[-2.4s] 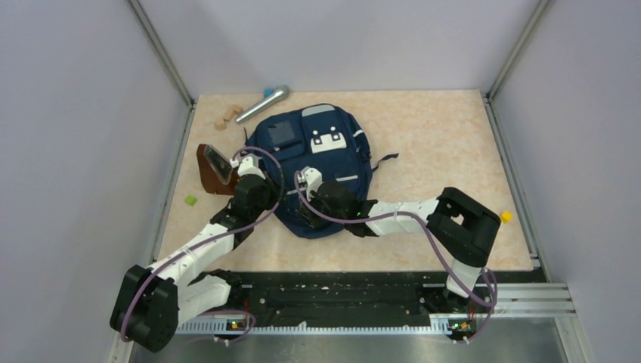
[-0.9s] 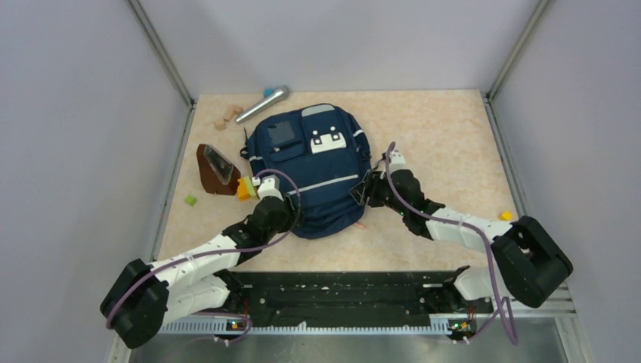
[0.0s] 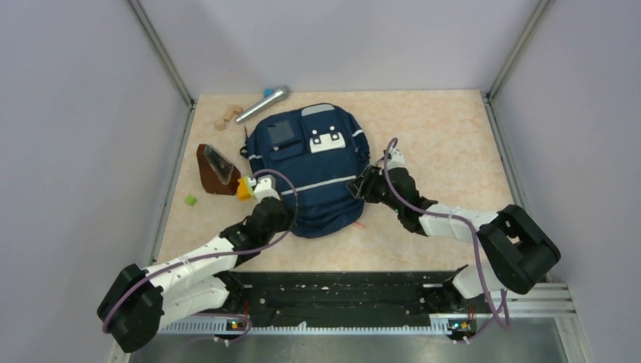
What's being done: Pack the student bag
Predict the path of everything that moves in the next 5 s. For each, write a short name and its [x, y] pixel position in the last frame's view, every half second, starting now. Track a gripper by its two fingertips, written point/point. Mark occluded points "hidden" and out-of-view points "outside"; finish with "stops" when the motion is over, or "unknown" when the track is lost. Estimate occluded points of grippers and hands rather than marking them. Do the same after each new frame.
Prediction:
robot's left gripper: [293, 212]/[293, 212] [290, 212]/[290, 212] [277, 204]/[277, 204] [273, 193]/[273, 193] [268, 173]/[280, 173] [314, 182]/[327, 192] [314, 186]/[329, 200] [309, 178]/[324, 190] [310, 175]/[324, 189] [310, 176]/[321, 187] [313, 178]/[320, 184]
robot's right gripper: [348, 184]/[358, 186] [350, 187]/[351, 187] [355, 182]/[355, 182] [355, 181]/[355, 181] [355, 177]/[355, 177] [356, 175]/[356, 175] [356, 174]/[356, 174] [355, 172]/[355, 172] [356, 171]/[356, 171] [353, 166]/[360, 167] [356, 168]/[365, 170]

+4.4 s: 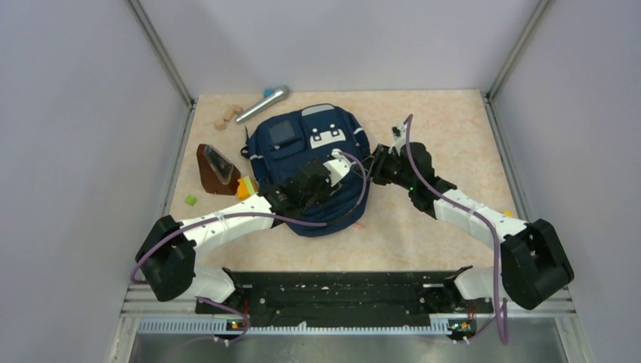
navy blue backpack: [309, 168] [309, 168] [309, 168] [303, 163] [296, 155] stops
orange pen: [343, 218] [343, 218] [343, 218] [343, 218] [343, 218] [343, 218] [343, 218] [350, 221] [354, 229] [315, 196] [307, 174]
robot's left gripper: [310, 175]/[322, 188] [314, 178]/[320, 184] [318, 176]/[318, 176] [299, 131]/[299, 131] [278, 109]/[278, 109] [287, 115]/[287, 115] [289, 124]/[289, 124] [288, 139]/[288, 139] stops
robot's right gripper: [354, 168]/[359, 169] [355, 167]/[365, 168] [360, 170]/[370, 171] [367, 186]/[378, 186] [360, 202]/[371, 201] [345, 219]/[354, 213] [342, 222]/[349, 216] [351, 221]/[351, 221] [358, 233]/[358, 233] [314, 198]/[314, 198] [306, 173]/[306, 173]

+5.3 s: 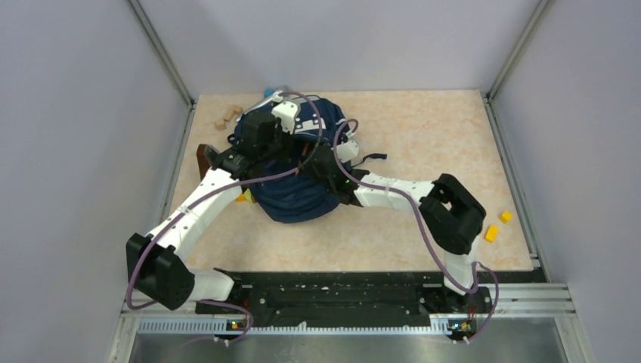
robot's right gripper: [303, 159]/[303, 159] [294, 147]/[302, 153] [313, 160]/[327, 163] [373, 169]/[389, 170] [360, 176]/[371, 176] [346, 189]/[355, 188] [350, 201]/[359, 199] [343, 199]/[350, 196] [338, 197]/[348, 193] [341, 193]/[343, 193] [362, 216]/[363, 216]

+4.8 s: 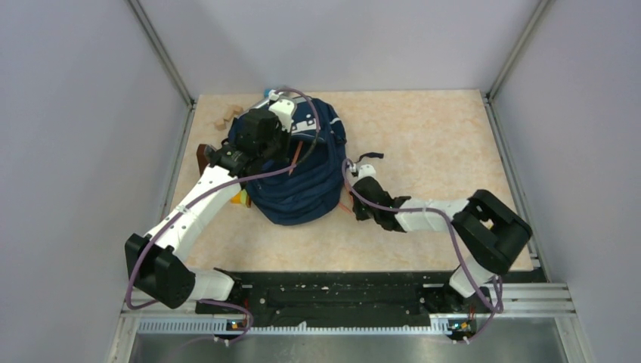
orange pen: [347, 183] [350, 185] [359, 190] [338, 186] [314, 174] [311, 159] stops
robot's right gripper: [356, 208]/[356, 208] [360, 214]/[364, 213] [365, 206]/[365, 206] [339, 198]/[339, 198] [314, 175]/[314, 175] [309, 159]/[309, 159] [308, 154]/[309, 155] [306, 154]/[315, 159] [333, 160]/[344, 159] [358, 203]/[368, 200] [350, 204]/[361, 200]

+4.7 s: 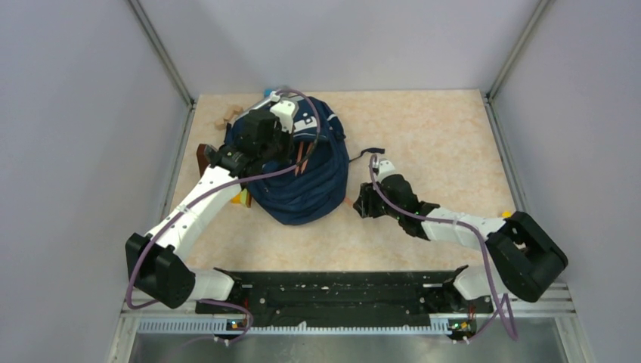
navy blue backpack: [288, 160] [288, 160] [288, 160] [289, 161] [289, 161] [289, 161] [289, 161] [298, 165] [321, 172] [326, 176] [327, 177]
orange pen: [299, 158] [300, 159] [301, 159] [301, 159] [301, 159] [301, 159] [301, 159] [315, 163] [343, 171] [347, 177] hidden
orange pen: [307, 156] [308, 157] [309, 157] [309, 157] [309, 157] [309, 157] [309, 157] [323, 161] [349, 168] [352, 174] hidden
orange pen: [339, 195] hidden hidden hidden [354, 221] [354, 222] [361, 220] [379, 196] [373, 203] [357, 200] [348, 191]
robot's left gripper: [292, 147]/[292, 147] [294, 149]/[294, 149] [295, 150]/[295, 150] [295, 150]/[295, 150] [294, 149]/[294, 149] [294, 149]/[294, 149] [294, 149]/[294, 149] [319, 162]/[319, 162] [354, 169]/[354, 169] [354, 176]/[354, 176] [355, 177]/[355, 177]
robot's right gripper: [355, 204]/[365, 201] [348, 203]/[358, 199] [343, 204]/[349, 201] [344, 212]/[344, 212] [355, 231]/[359, 229] [344, 222]/[351, 219] [359, 219]/[359, 219] [382, 192]/[382, 192] [372, 201]/[372, 201] [356, 196]/[356, 196] [347, 184]/[347, 184]

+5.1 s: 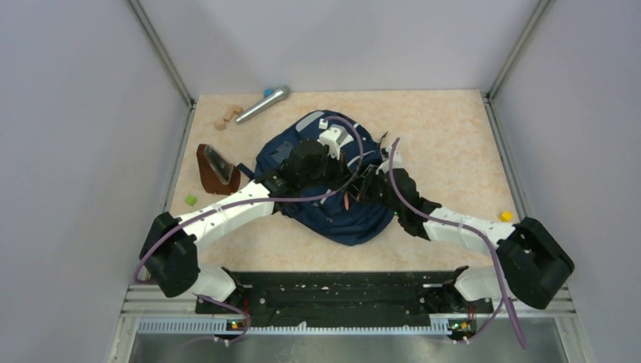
robot's left gripper: [355, 177]/[355, 177] [352, 174]/[352, 174] [349, 172]/[349, 172] [347, 173]/[347, 173] [341, 175]/[359, 188] [302, 188]/[324, 200] [289, 199]/[311, 209] [295, 199]/[311, 211] [304, 204]/[313, 212] [312, 212]/[312, 212] [315, 215]/[316, 217]
robot's right gripper: [345, 184]/[345, 184] [340, 173]/[340, 173] [337, 173]/[341, 173] [349, 174]/[360, 172] [395, 175]/[411, 176] [389, 183]/[407, 182] [382, 191]/[398, 190] [380, 193]/[395, 192] [380, 196]/[394, 196] stops

